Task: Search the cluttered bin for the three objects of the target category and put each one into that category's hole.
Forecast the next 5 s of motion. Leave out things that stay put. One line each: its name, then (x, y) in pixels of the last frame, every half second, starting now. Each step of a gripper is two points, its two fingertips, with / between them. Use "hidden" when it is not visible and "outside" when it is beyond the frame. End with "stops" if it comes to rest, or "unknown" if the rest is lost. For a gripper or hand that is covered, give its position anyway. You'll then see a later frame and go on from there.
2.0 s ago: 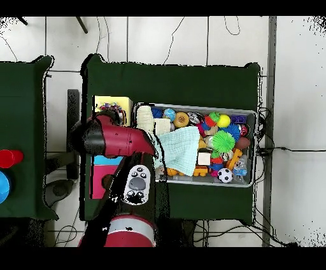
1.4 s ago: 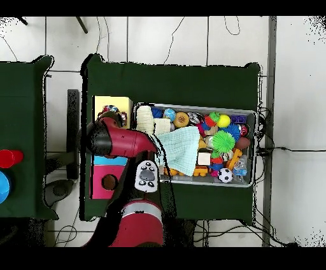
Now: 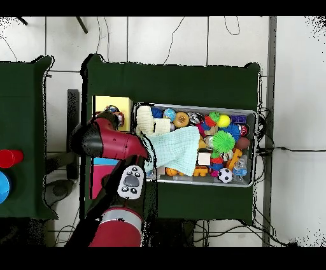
gripper: (113, 109)/(120, 109) (114, 109)/(121, 109) (121, 111)/(121, 111) (121, 112)/(121, 112) (121, 113)/(121, 113) (120, 115)/(120, 115) (120, 115)/(120, 115) (119, 117)/(119, 117) (115, 118)/(115, 118) (114, 118)/(114, 118) (110, 115)/(117, 115)

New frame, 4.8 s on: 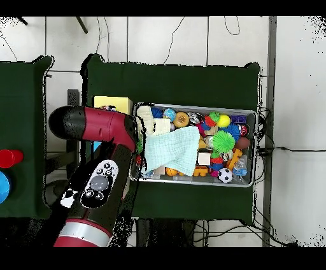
gripper: (114, 118)/(115, 118) (110, 114)/(117, 114) (110, 114)/(118, 114) (114, 114)/(114, 114) (114, 115)/(114, 115) (113, 116)/(113, 116) (112, 115)/(113, 115) (106, 113)/(117, 113) (105, 111)/(115, 111) (102, 105)/(113, 105) (104, 104)/(115, 104)

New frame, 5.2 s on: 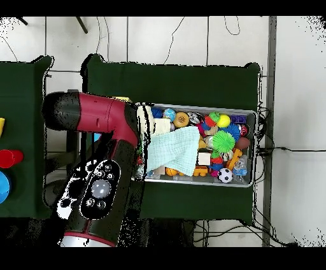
red plastic cup: (10, 158) (10, 158) (10, 158) (10, 158) (10, 158) (10, 158) (9, 158) (3, 155) (3, 153) (6, 151) (7, 150)
gripper: (105, 104)/(115, 105) (114, 110)/(114, 110) (117, 111)/(117, 111) (119, 113)/(119, 113) (122, 116)/(122, 116) (122, 123)/(122, 123) (118, 125)/(118, 125) (113, 124)/(113, 124) (111, 114)/(111, 114) (113, 108)/(113, 108) (118, 114)/(118, 114)

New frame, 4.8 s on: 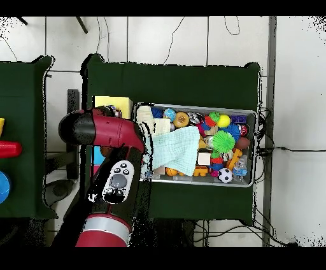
red plastic cup: (7, 149) (7, 152) (8, 157) (9, 160) stops
gripper: (114, 110)/(114, 110) (121, 113)/(121, 113) (122, 109)/(122, 109) (120, 111)/(120, 111) (115, 118)/(115, 118) (111, 112)/(111, 112) (108, 102)/(108, 102) (114, 96)/(114, 96) (123, 101)/(123, 101) (125, 103)/(125, 103) (126, 103)/(126, 103)

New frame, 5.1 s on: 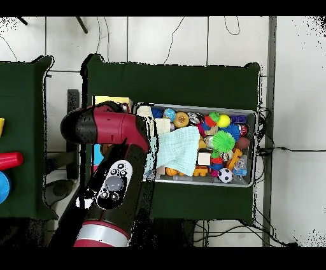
gripper: (125, 103)/(125, 103) (125, 104)/(125, 104) (124, 107)/(124, 107) (118, 108)/(118, 108) (110, 110)/(110, 110) (113, 113)/(113, 113) (120, 111)/(120, 111) (122, 106)/(122, 106) (120, 107)/(120, 107) (115, 112)/(115, 112) (115, 117)/(115, 117)

